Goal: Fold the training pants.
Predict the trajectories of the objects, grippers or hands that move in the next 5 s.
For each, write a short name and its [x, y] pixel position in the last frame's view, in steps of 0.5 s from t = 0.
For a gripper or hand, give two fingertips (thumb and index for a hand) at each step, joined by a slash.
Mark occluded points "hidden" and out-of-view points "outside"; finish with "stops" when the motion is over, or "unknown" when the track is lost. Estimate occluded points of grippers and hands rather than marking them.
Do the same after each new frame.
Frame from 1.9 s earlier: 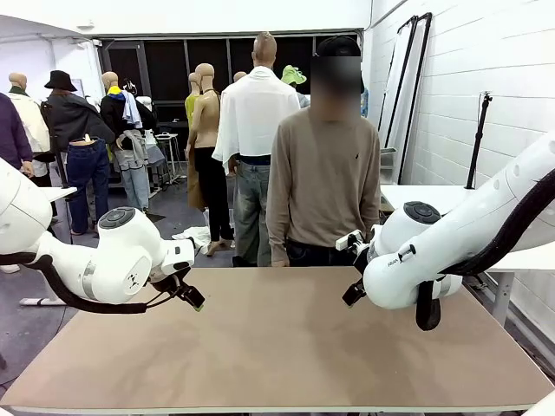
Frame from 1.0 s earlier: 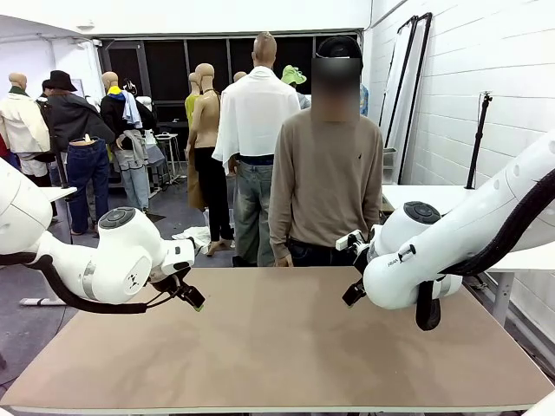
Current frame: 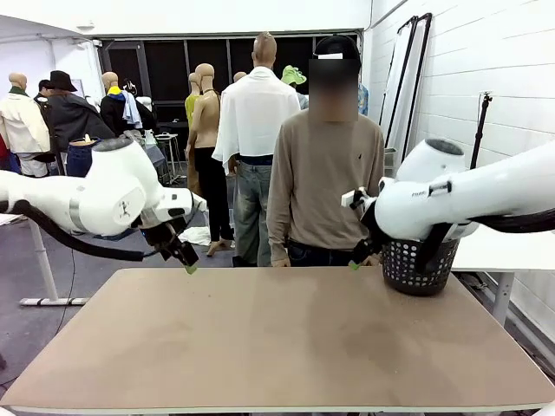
gray drawstring training pants: [420, 253] [420, 253] [420, 253] [420, 253] [420, 253] [420, 253] [421, 244] [421, 194] [356, 154] [294, 145] [279, 184]
hand on the left: [290, 268]/[284, 277] [297, 266]/[291, 274] [304, 264]/[298, 271] [319, 244]/[316, 250] [373, 196]/[375, 204] [425, 239]/[434, 241] [421, 215]/[429, 214] [425, 106]/[429, 101] outside outside [291, 84]/[297, 80]
hand on the right: [364, 263]/[370, 270] [362, 264]/[369, 270] [360, 264]/[367, 270] [361, 263]/[368, 268] [364, 259]/[372, 265] [361, 255]/[367, 262] [363, 255]/[370, 261] outside outside outside [319, 123]/[308, 130]
robot's left gripper: [192, 273]/[170, 260] [183, 252]/[162, 238] [173, 249]/[163, 232] [174, 260]/[174, 239] stops
robot's right gripper: [373, 255]/[352, 269] [377, 230]/[358, 244] [370, 221]/[358, 236] [360, 218]/[353, 236] stops

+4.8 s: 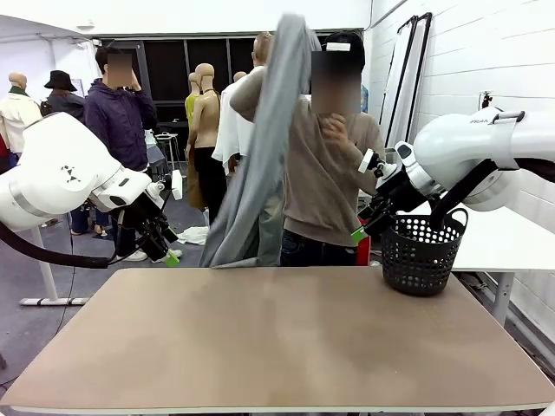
gray drawstring training pants: [258, 166] [295, 215] [305, 235] [310, 237] [304, 237] [299, 241] [304, 257] [297, 240] [296, 227] [295, 214] [295, 208]
hand on the left: [287, 28]/[295, 22] [292, 139]/[293, 142] [289, 177]/[293, 180] [292, 176]/[292, 182] [300, 169]/[300, 175] [300, 170]/[302, 177] [272, 189]/[276, 201] [248, 156]/[252, 169] [245, 132]/[249, 143] [243, 108]/[245, 117] [251, 98]/[252, 105]
hand on the right: [330, 118]/[323, 121] [310, 152]/[302, 158] [302, 172]/[301, 178] [325, 174]/[323, 182] [326, 189]/[324, 198] [323, 208]/[322, 217] [336, 211]/[333, 222] [337, 161]/[334, 175] [339, 138]/[335, 152] [341, 116]/[337, 130] [336, 105]/[330, 119]

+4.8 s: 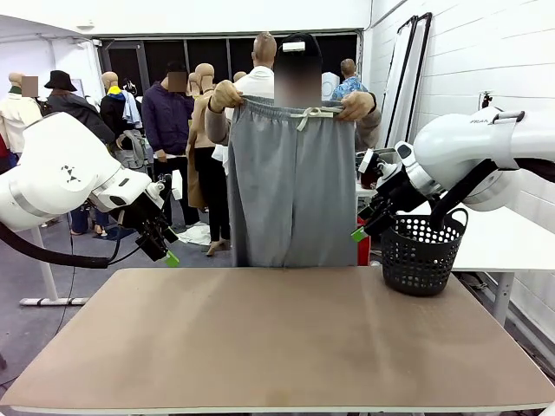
gray drawstring training pants: [294, 206] [296, 211] [298, 216] [305, 214] [299, 214] [295, 214] [287, 212] [279, 217] [270, 222] [263, 219] [263, 199]
hand on the left: [241, 94]/[243, 101] [266, 104]/[265, 112] [290, 115]/[287, 122] [285, 129]/[282, 136] [276, 111]/[273, 115] [287, 118]/[291, 123] [286, 110]/[289, 117] [280, 124]/[283, 132] [275, 138]/[277, 147] [271, 138]/[271, 148] [272, 99]/[272, 110]
hand on the right: [343, 102]/[337, 116] [325, 110]/[320, 124] [308, 118]/[302, 131] [312, 118]/[306, 131] [313, 118]/[308, 125] [303, 130]/[296, 136] [308, 182]/[300, 190] [319, 208]/[315, 215] [330, 233]/[330, 241] [339, 254]/[342, 262] [344, 254]/[346, 260]

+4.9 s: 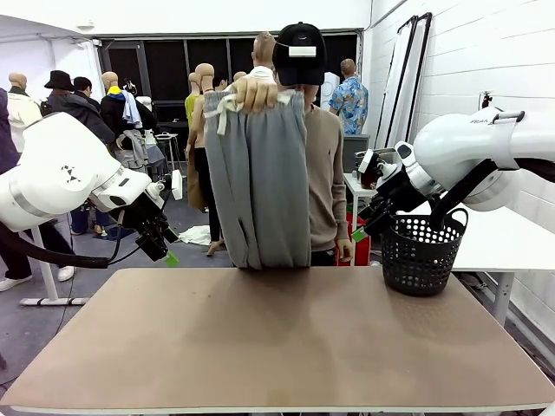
gray drawstring training pants: [263, 196] [265, 210] [274, 224] [276, 225] [278, 225] stops
hand on the left: [271, 94]/[271, 106] [275, 115]/[273, 126] [285, 139]/[284, 150] [287, 143]/[287, 154] [292, 147]/[291, 159] stops
hand on the right: [340, 254]/[343, 261] [358, 252]/[362, 258] [359, 253]/[362, 260] [362, 255]/[365, 263] [356, 258]/[360, 265] stops
robot's left gripper: [175, 263]/[175, 240] [175, 263]/[175, 240] [175, 263]/[175, 240] [175, 263]/[175, 240] [176, 260]/[177, 236] [186, 240]/[189, 213] [199, 238]/[202, 210] [197, 238]/[200, 209] [205, 225]/[207, 196] [217, 219]/[222, 190] [226, 208]/[230, 180]
robot's right gripper: [361, 219]/[354, 237] [361, 219]/[354, 237] [361, 219]/[354, 237] [361, 219]/[354, 237] [361, 216]/[355, 235] [354, 207]/[353, 230] [346, 201]/[344, 225] [348, 202]/[346, 226] [341, 199]/[340, 221] [339, 185]/[337, 208] [329, 181]/[328, 204]

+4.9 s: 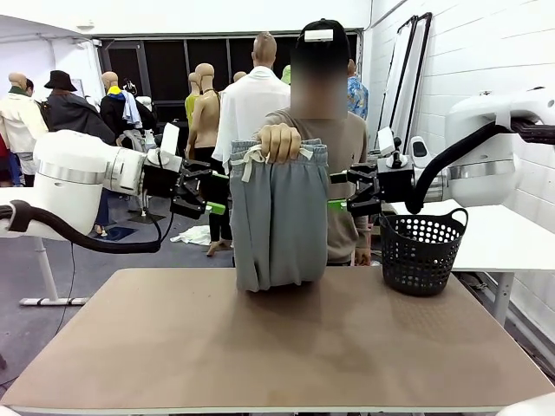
robot's left gripper: [224, 210]/[228, 182] [233, 205]/[237, 178] [232, 207]/[237, 180] [236, 201]/[239, 175] [243, 198]/[244, 171] [251, 192]/[251, 165] [250, 185]/[248, 161] [235, 179]/[230, 157] [241, 181]/[236, 160] [248, 181]/[246, 161] [257, 180]/[257, 165]
robot's right gripper: [330, 181]/[329, 204] [328, 177]/[327, 200] [329, 177]/[328, 200] [327, 172]/[325, 195] [319, 167]/[318, 189] [314, 167]/[315, 188] [313, 163]/[314, 183] [313, 162]/[314, 182] [312, 164]/[312, 184] [307, 162]/[304, 181] [303, 165]/[301, 182]

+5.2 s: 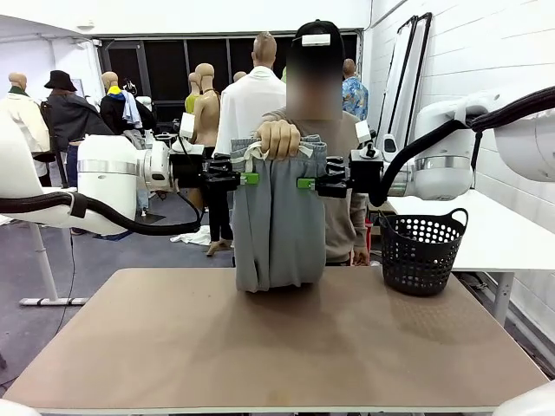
hand on the right: [355, 260]/[358, 267] [357, 260]/[360, 267] [357, 260]/[361, 267] [357, 260]/[361, 267] [357, 260]/[361, 267] [348, 262]/[351, 270] [339, 265]/[342, 274] [331, 267]/[335, 276] outside outside outside
robot's left gripper: [259, 179]/[259, 168] [259, 178]/[259, 176] [259, 182]/[259, 181] stops
robot's right gripper: [300, 169]/[298, 182] [296, 176]/[296, 180] stops

